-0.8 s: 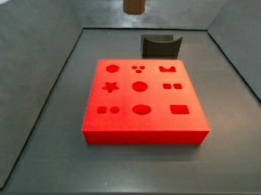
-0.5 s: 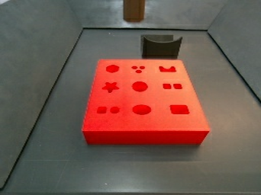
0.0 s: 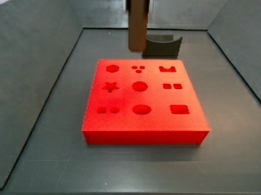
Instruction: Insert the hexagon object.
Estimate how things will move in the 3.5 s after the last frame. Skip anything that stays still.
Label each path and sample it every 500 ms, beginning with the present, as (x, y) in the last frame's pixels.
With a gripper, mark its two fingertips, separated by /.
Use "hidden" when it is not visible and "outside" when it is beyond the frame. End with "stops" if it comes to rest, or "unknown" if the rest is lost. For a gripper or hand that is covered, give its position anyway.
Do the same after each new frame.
brown hexagonal peg: (138, 23) (141, 33) (130, 32) (121, 34) (115, 39) (112, 46) (110, 50) (106, 50)
gripper: (149, 12)/(127, 11) (150, 32)/(132, 29) (138, 29)/(123, 26) (128, 25)/(114, 23) (119, 34)/(106, 31) (119, 45)/(107, 41) (113, 48)/(101, 43) (115, 52)/(102, 48)

